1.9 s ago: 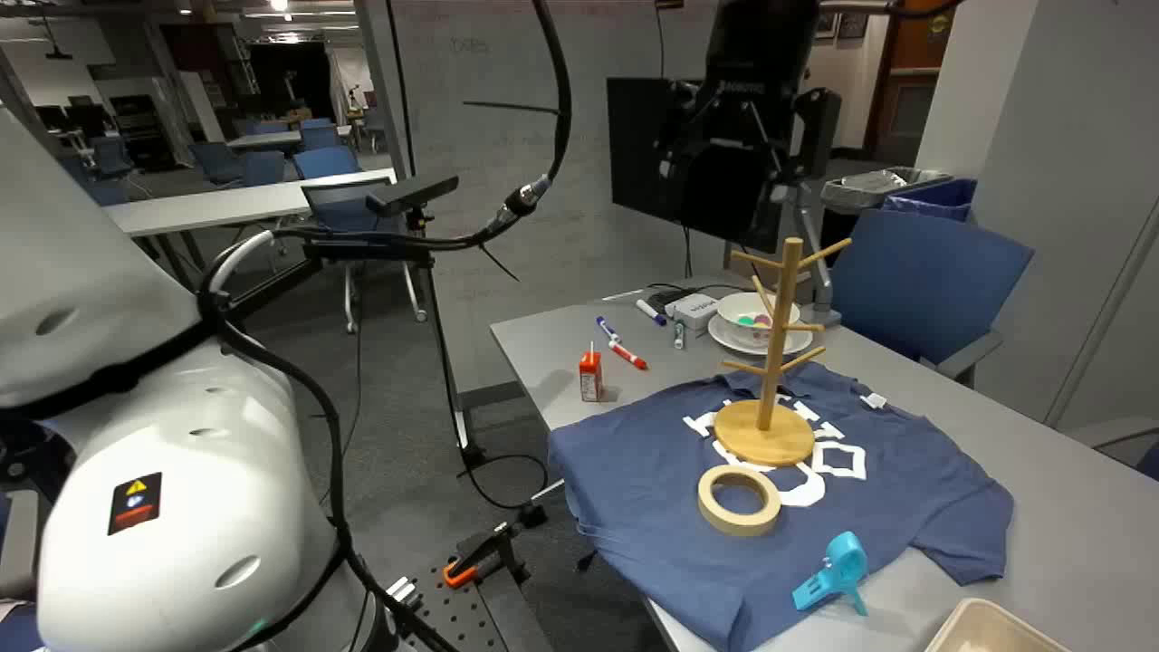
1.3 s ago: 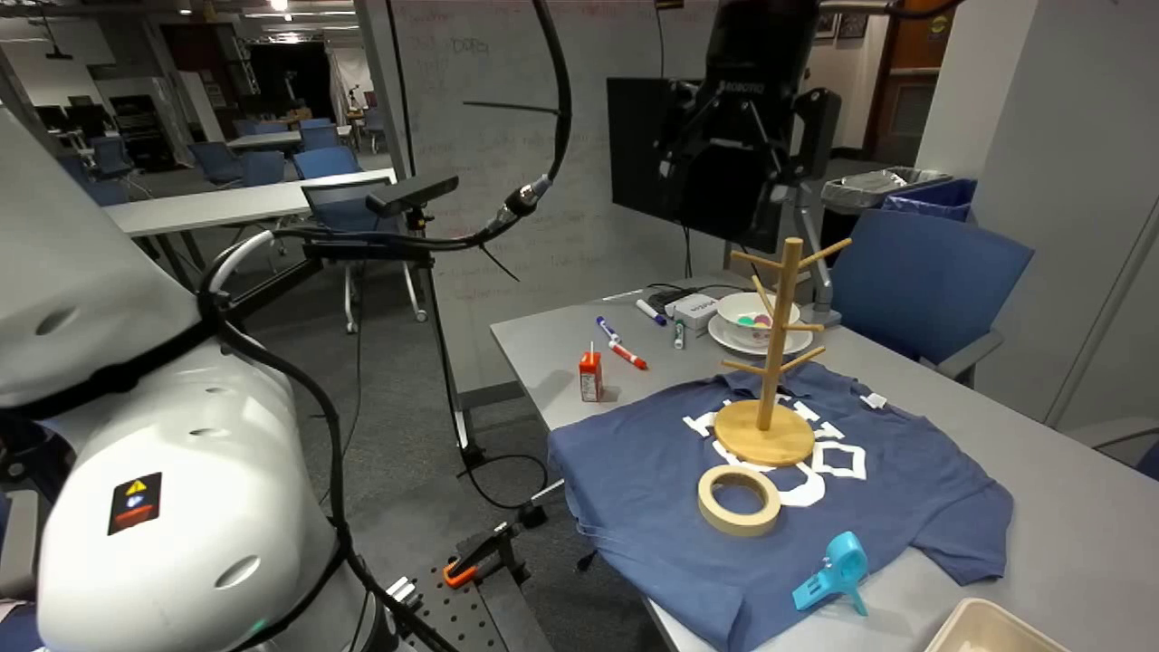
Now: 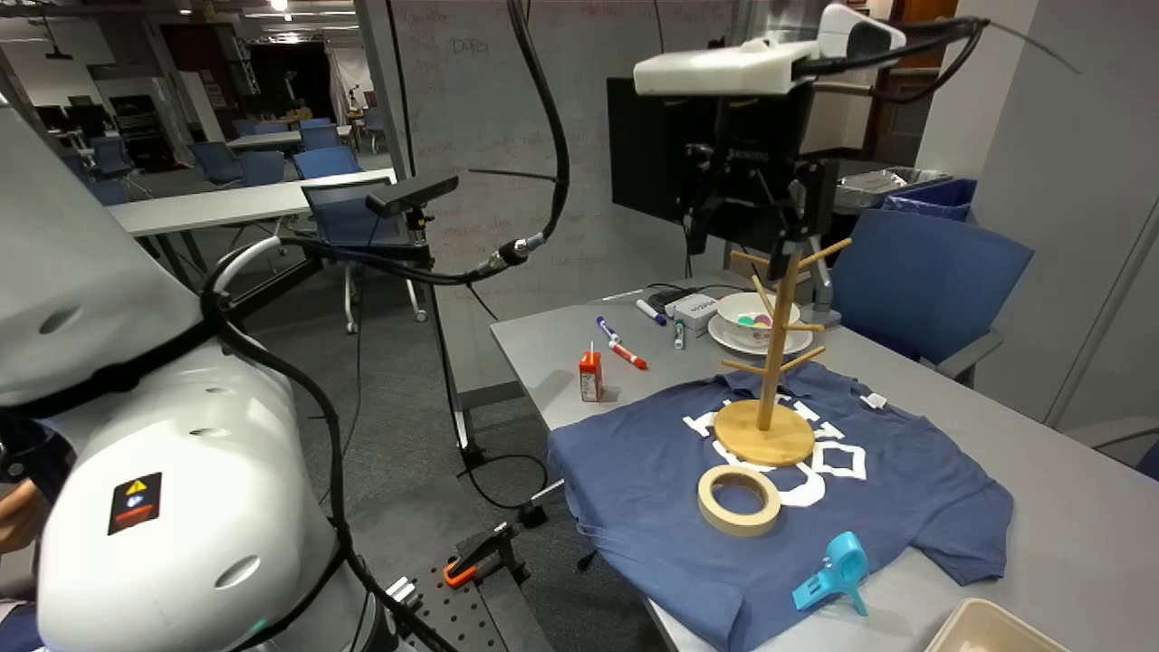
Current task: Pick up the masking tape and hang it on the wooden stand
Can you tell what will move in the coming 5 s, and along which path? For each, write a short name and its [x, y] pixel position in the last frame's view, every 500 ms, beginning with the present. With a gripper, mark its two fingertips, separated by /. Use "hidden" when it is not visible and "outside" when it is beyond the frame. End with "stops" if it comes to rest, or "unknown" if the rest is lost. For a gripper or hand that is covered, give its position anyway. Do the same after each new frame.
gripper: [777, 279]/[703, 257] [786, 340]/[720, 312] [787, 400]/[729, 367] [783, 438]/[729, 402] [784, 439]/[729, 403] [786, 472]/[733, 433] [786, 517]/[736, 474] [783, 538]/[736, 493] [785, 543]/[741, 501] [773, 539]/[752, 519] [770, 529]/[759, 518]

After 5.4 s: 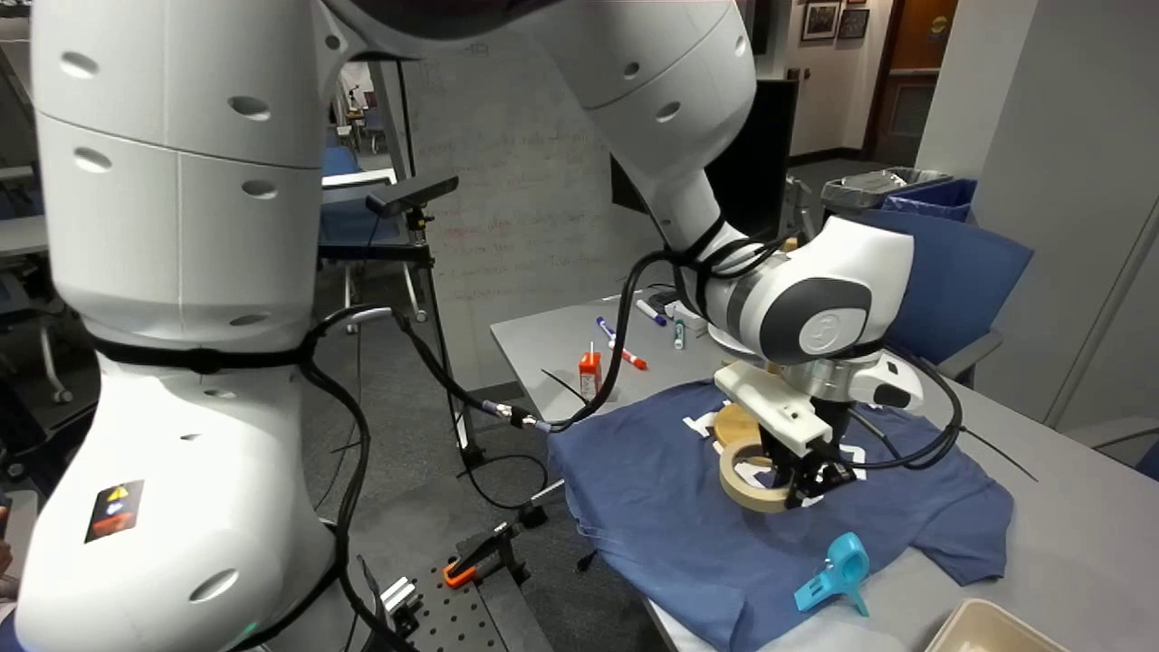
beige masking tape roll: [761, 475] [777, 449] [771, 395] [753, 340] [743, 310] [733, 280] [725, 254] [729, 255] [733, 257] [756, 284] [765, 288]
gripper: [792, 507]/[781, 496] [816, 484]/[803, 472] [819, 424]/[804, 414] [800, 357]/[785, 350] [781, 305]/[767, 303] [762, 263]/[749, 263] [760, 248]/[747, 249] [760, 243]/[747, 244] [767, 256]/[755, 256] [789, 283]/[776, 282] [812, 284]/[771, 281]

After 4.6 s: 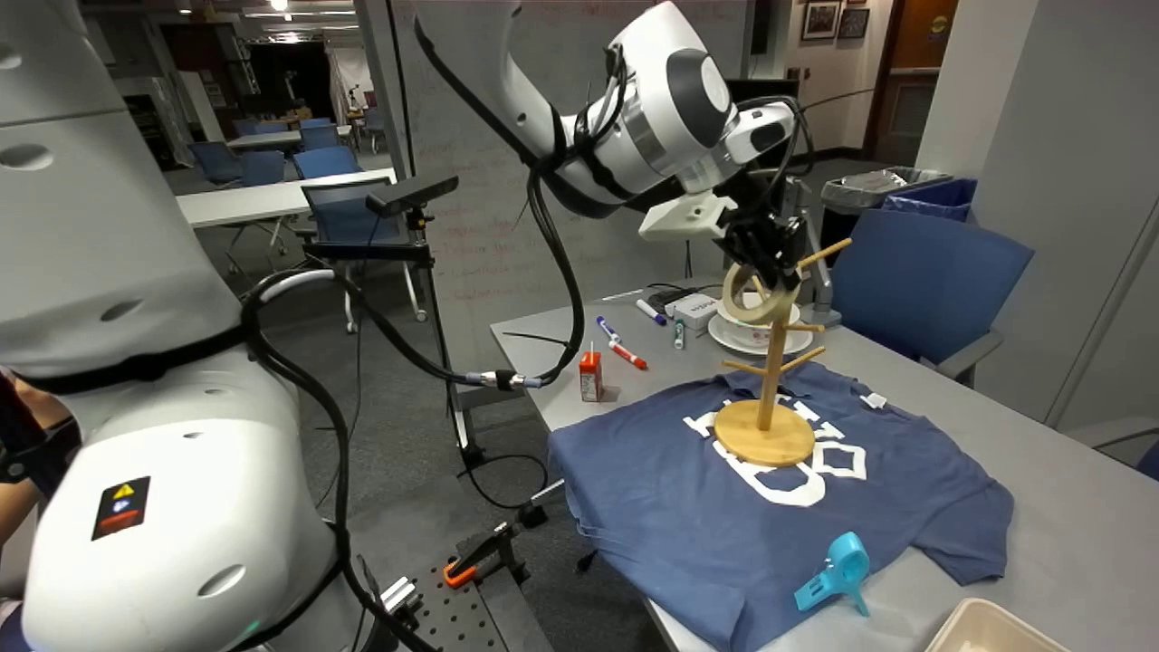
gripper: [794, 284]/[777, 283] [816, 283]/[769, 280] [819, 289]/[764, 287] [802, 291]/[747, 295] [771, 285]/[715, 293] [726, 281]/[669, 286] [698, 282]/[641, 283] stops

